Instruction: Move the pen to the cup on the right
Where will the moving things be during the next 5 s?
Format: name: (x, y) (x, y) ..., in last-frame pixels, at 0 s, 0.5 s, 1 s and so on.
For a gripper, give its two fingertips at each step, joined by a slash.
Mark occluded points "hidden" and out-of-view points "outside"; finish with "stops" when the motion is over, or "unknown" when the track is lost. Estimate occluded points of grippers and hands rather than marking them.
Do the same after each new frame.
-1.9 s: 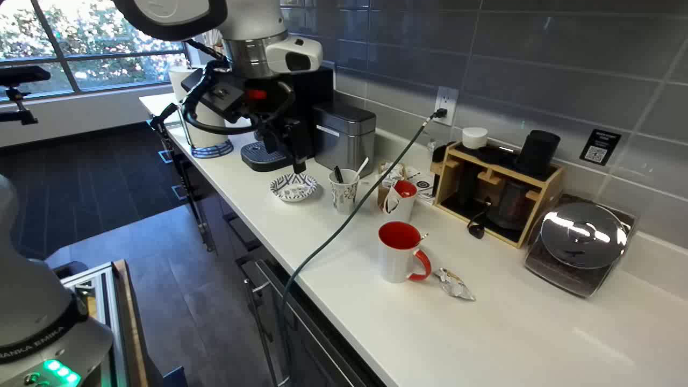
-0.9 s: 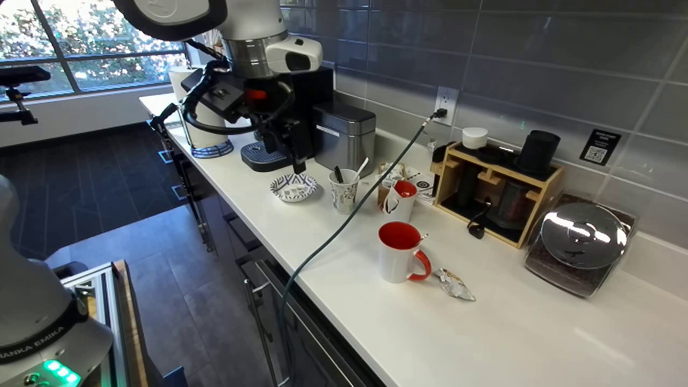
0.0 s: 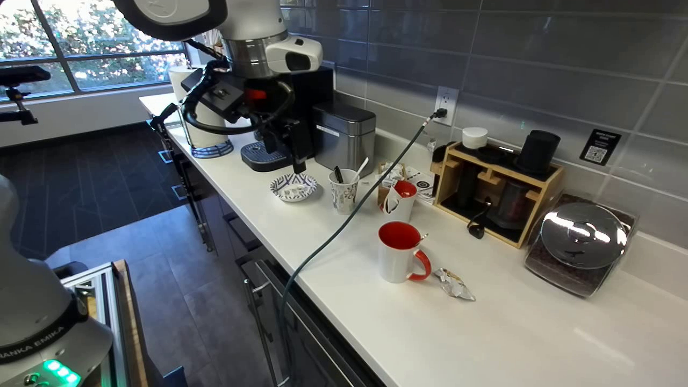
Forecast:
gripper: (300, 172)/(274, 154) (300, 172)/(274, 154) (300, 172)/(274, 154) (300, 170)/(274, 152) (284, 94)/(260, 90) (281, 54)/(257, 68) (285, 55)/(260, 71) (285, 55)/(260, 72) (273, 105)/(249, 113) (276, 146)/(260, 146) (281, 149)/(269, 148)

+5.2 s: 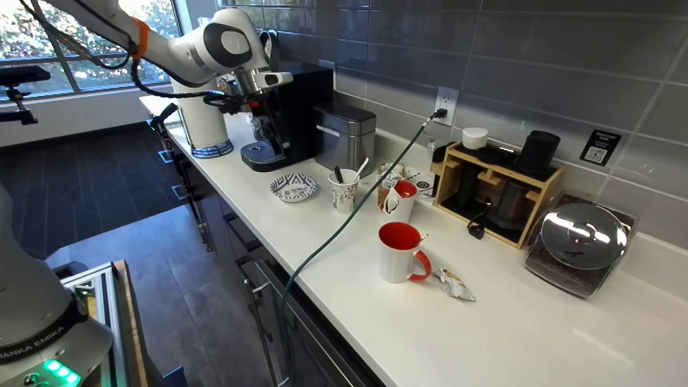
gripper: (290, 156)/(280, 154) (320, 162)/(311, 160) (336, 163)/(328, 161) (340, 168)/(332, 166) (344, 168)/(338, 167) (343, 168)/(339, 167) (340, 171)/(336, 170) (337, 171)/(335, 171) (333, 174)/(333, 174) (333, 174)/(331, 174) (333, 164)/(328, 163)

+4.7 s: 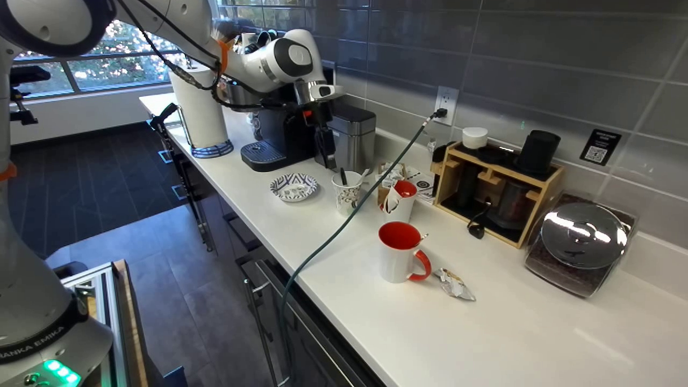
black and grey marker pen: (345, 189) (345, 189) (345, 189) (345, 189) (345, 189) (345, 189) (345, 189) (343, 185) (343, 171) (340, 147) (314, 139)
gripper: (334, 168)/(331, 168) (333, 164)/(327, 163) (335, 171)/(330, 169) (345, 170)/(341, 167) (347, 173)/(344, 170) (346, 173)/(344, 172) (345, 172)/(343, 171) (342, 173)/(341, 173) (343, 165)/(342, 165) (343, 134)/(342, 134) (313, 116)/(311, 115)

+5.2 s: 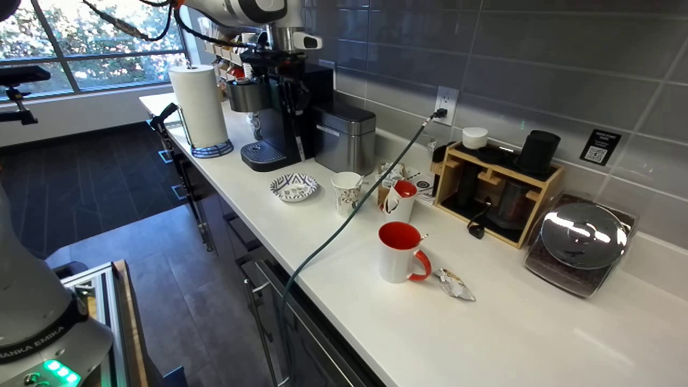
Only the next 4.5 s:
black and grey marker pen: (299, 141) (296, 148) (307, 159) (342, 174) (376, 189) (394, 196) (400, 195) (398, 197) (400, 218) (403, 240)
patterned paper cup: (347, 192) (347, 192) (348, 195) (349, 202) (351, 208) (339, 211) (329, 209) stops
white plastic spoon: (351, 192) (351, 192) (351, 197) (351, 210) (351, 222) (338, 226) (326, 225) stops
gripper: (300, 123)/(297, 122) (290, 139)/(288, 139) (305, 135)/(303, 134) (363, 150)/(362, 149) (386, 161)/(386, 159) (399, 177)/(399, 175) (407, 173)/(408, 171) (406, 172)/(407, 170) (406, 190)/(409, 187) (401, 174)/(407, 163)

